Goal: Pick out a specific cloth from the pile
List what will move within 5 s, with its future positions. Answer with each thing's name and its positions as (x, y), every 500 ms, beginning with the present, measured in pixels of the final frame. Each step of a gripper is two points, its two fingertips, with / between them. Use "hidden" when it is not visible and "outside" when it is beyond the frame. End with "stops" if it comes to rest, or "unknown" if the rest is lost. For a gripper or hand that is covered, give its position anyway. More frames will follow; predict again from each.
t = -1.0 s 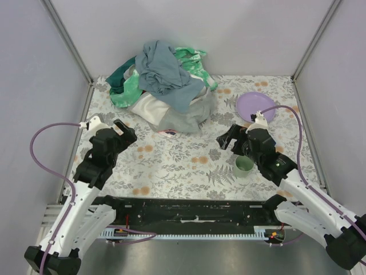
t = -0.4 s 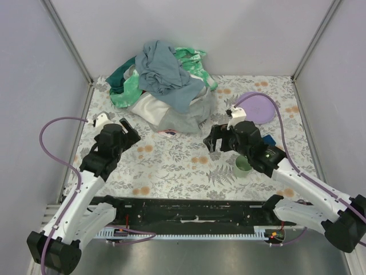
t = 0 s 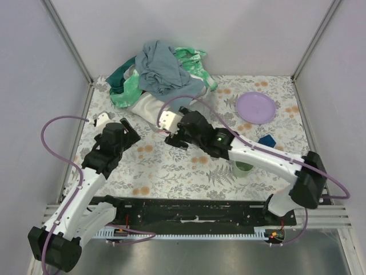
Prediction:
orange cloth: hidden hidden hidden hidden (169, 74) (166, 77) (165, 77) (161, 77) (161, 77) (161, 78) (164, 76)
blue-grey cloth: (166, 76) (166, 75) (164, 65) (175, 50) (177, 51) (174, 53) stops
grey and white cloth: (174, 111) (174, 108) (176, 99) (182, 79) (187, 86) (185, 89) (185, 90) (184, 91) (184, 92) stops
green patterned cloth: (157, 78) (157, 78) (156, 73) (145, 83) (147, 84) (146, 82) (144, 83) (141, 85) stops
pink patterned cloth: (168, 129) hidden (163, 115) (173, 98) (180, 112) (180, 113) (179, 114) (178, 115) stops
left gripper: (123, 119)/(139, 137) (117, 119)/(133, 137) (116, 118)/(131, 136) (126, 109)/(139, 127) (131, 106)/(145, 122) (145, 83)/(160, 98) (156, 63)/(169, 76) (153, 57)/(161, 69) (154, 54)/(162, 70) (155, 56)/(163, 71) (159, 68)/(163, 72)
right gripper: (167, 142)/(185, 148) (159, 130)/(173, 133) (158, 91)/(173, 86) (185, 63)/(204, 60) (212, 47)/(239, 52) (204, 50)/(232, 53) (204, 53)/(231, 55) (203, 58)/(229, 58) (204, 60)/(229, 60) stops

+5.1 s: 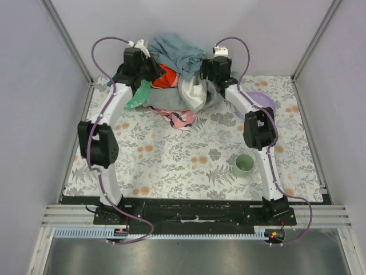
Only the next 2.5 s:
orange cloth: (165, 76) (145, 79) (131, 116) (148, 153) (153, 159) (154, 159)
blue-grey cloth: (176, 54) (178, 59) (173, 63) (173, 64) stops
grey and white cloth: (184, 95) (185, 99) (186, 99) (186, 101) (188, 100) (190, 99)
left gripper: (160, 70)/(164, 72) (123, 27)/(125, 30) (102, 41)/(103, 44) (133, 109)/(134, 112) (128, 129)/(136, 136) (115, 127)/(137, 137)
right gripper: (203, 62)/(229, 62) (201, 65)/(225, 65) (199, 71)/(217, 72) (203, 77)/(215, 80) (220, 88)/(232, 93) (232, 104)/(245, 112)

